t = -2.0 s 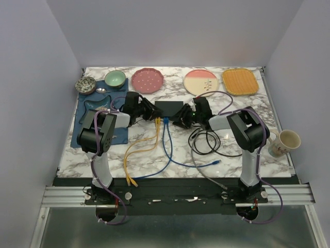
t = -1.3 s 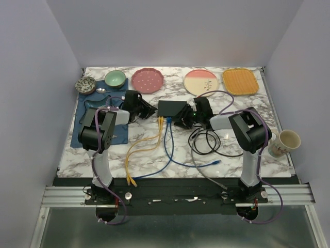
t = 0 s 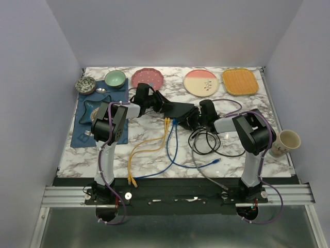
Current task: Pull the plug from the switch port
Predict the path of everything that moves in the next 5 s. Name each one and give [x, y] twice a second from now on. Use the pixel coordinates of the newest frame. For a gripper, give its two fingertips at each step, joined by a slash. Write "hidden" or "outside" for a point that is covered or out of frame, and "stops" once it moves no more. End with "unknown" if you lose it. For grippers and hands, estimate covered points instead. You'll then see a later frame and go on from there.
robot's left gripper: [171, 107]/[173, 104] [171, 109]/[173, 106] [171, 109]/[173, 106] [171, 113]/[173, 110] [174, 114]/[176, 112] [174, 113]/[176, 110] [173, 120]/[175, 117] [173, 122]/[176, 119] [171, 118]/[174, 115] [163, 106]/[166, 103] [155, 110]/[158, 106]
robot's right gripper: [177, 119]/[179, 123] [177, 118]/[179, 121] [177, 118]/[178, 120] [177, 118]/[178, 119] [177, 119]/[177, 120] [178, 124]/[178, 124] [178, 123]/[178, 124] [179, 123]/[179, 124] [181, 129]/[181, 129] [186, 127]/[189, 129] [194, 99]/[195, 100]

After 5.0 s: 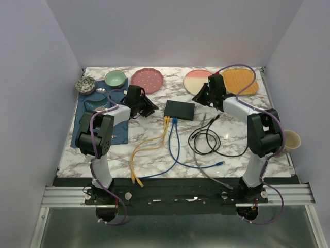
robot's left gripper: [154, 111]/[158, 108] [160, 118]/[163, 115] [164, 117]/[167, 113] [165, 120]/[167, 116] [166, 118]/[167, 115] [166, 117]/[167, 116] [167, 116]/[167, 116] [167, 116]/[167, 116] [166, 117]/[166, 117] [157, 120]/[157, 120] [148, 110]/[152, 104]
robot's right gripper: [194, 99]/[195, 100] [177, 105]/[178, 106] [173, 107]/[174, 108] [173, 109]/[174, 109] [173, 110]/[174, 110] [173, 110]/[174, 110] [173, 112]/[174, 112] [169, 116]/[170, 117] [170, 117]/[172, 118] [175, 115]/[176, 116] [173, 101]/[176, 102]

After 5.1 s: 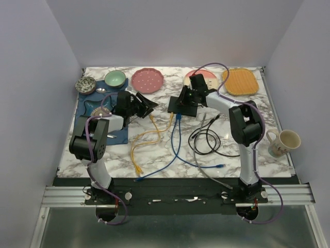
yellow ethernet cable: [141, 136] [141, 136] [141, 136] [141, 136] [141, 136] [142, 137] [142, 141] [142, 142] [141, 143] [140, 144] [136, 145]
yellow ethernet cable: [146, 143] [146, 143] [146, 143] [146, 142] [146, 142] [146, 140] [146, 135] [146, 134] [143, 136] [143, 136] [136, 138]
robot's left gripper: [153, 110]/[157, 104] [168, 117]/[171, 113] [170, 113]/[172, 109] [171, 112]/[172, 109] [170, 114]/[172, 111] [173, 113]/[174, 111] [174, 111]/[174, 111] [173, 112]/[173, 112] [168, 122]/[168, 122] [149, 114]/[151, 111] [173, 127]/[179, 124]
robot's right gripper: [175, 104]/[177, 106] [176, 105]/[178, 106] [177, 105]/[179, 106] [177, 105]/[180, 106] [177, 105]/[180, 106] [177, 105]/[179, 106] [177, 105]/[179, 106] [180, 114]/[182, 115] [180, 109]/[183, 110] [181, 108]/[184, 109] [183, 114]/[185, 115]

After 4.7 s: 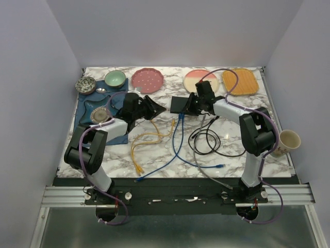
black network switch: [185, 105] [185, 105] [185, 105] [185, 105] [185, 105] [185, 105] [185, 106] [183, 112] [181, 122] [179, 128] [178, 128]
yellow ethernet cable: [140, 144] [133, 147] [125, 150] [120, 151] stops
yellow ethernet cable: [143, 136] [131, 140] [120, 143] [113, 145] stops
blue ethernet cable: [184, 160] [184, 160] [184, 160] [184, 160] [184, 160] [184, 160] [183, 161] [181, 165] [176, 172] [177, 178] [177, 178]
blue ethernet cable: [175, 156] [175, 156] [175, 156] [175, 156] [175, 156] [175, 156] [174, 157] [171, 163] [164, 174] [163, 179] [163, 179]
robot's left gripper: [162, 111]/[165, 109] [169, 133]/[173, 131] [161, 134]/[161, 134] [136, 128]/[142, 125] [157, 120]/[167, 113] [162, 126]/[170, 119] [162, 130]/[170, 123] [165, 131]/[172, 125] [163, 134]/[171, 129] [162, 135]/[172, 128] [164, 139]/[169, 133]
robot's right gripper: [182, 112]/[185, 113] [183, 113]/[185, 114] [183, 113]/[186, 114] [184, 114]/[186, 115] [186, 101]/[188, 102] [189, 89]/[192, 90] [189, 95]/[191, 96] [187, 106]/[190, 107] [186, 114]/[188, 115] [186, 113]/[189, 114] [174, 128]/[175, 129]

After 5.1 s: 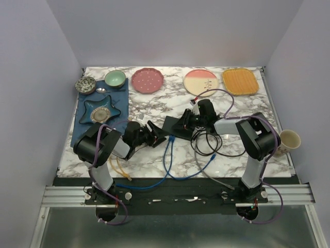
black network switch: [178, 128] [178, 128] [178, 128] [178, 128] [178, 127] [177, 126] [176, 122] stops
blue ethernet cable: [177, 178] [177, 178] [177, 178] [177, 178] [177, 178] [177, 178] [177, 178] [175, 174] [169, 171] [166, 169] [166, 169]
blue ethernet cable: [163, 179] [163, 179] [163, 179] [163, 179] [163, 178] [163, 178] [162, 175] [163, 171] [163, 173] stops
robot's left gripper: [165, 139]/[169, 133] [169, 137]/[171, 132] [171, 137]/[172, 135] [171, 136]/[172, 135] [172, 135]/[172, 135] [172, 135]/[172, 135] [170, 136]/[170, 136] [165, 129]/[165, 129] [142, 126]/[145, 124] [148, 121]/[157, 114] [170, 133]/[175, 128]
robot's right gripper: [173, 127]/[174, 128] [171, 128]/[172, 129] [172, 127]/[173, 128] [172, 127]/[174, 128] [175, 129]/[176, 129] [176, 138]/[178, 139] [175, 134]/[176, 134] [178, 130]/[180, 131] [176, 116]/[178, 117] [177, 114]/[179, 114] [177, 114]/[179, 114]

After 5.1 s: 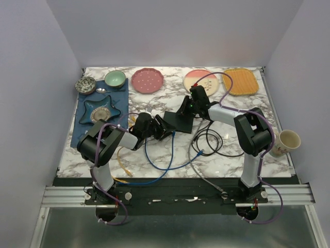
robot's left gripper: [172, 133]/[176, 128] [174, 132]/[176, 128] [174, 131]/[176, 129] [176, 131]/[177, 129] [175, 133]/[177, 130] [176, 131]/[176, 131] [177, 131]/[177, 131] [176, 131]/[176, 131] [175, 136]/[175, 136] [169, 131]/[169, 131] [144, 138]/[155, 131]
robot's right gripper: [177, 114]/[179, 114] [177, 114]/[179, 115] [176, 114]/[179, 115] [176, 114]/[179, 115] [176, 114]/[178, 115] [176, 114]/[178, 115] [181, 125]/[183, 126] [179, 132]/[180, 133] [178, 127]/[179, 127] [182, 123]/[184, 124] [187, 128]/[191, 128]

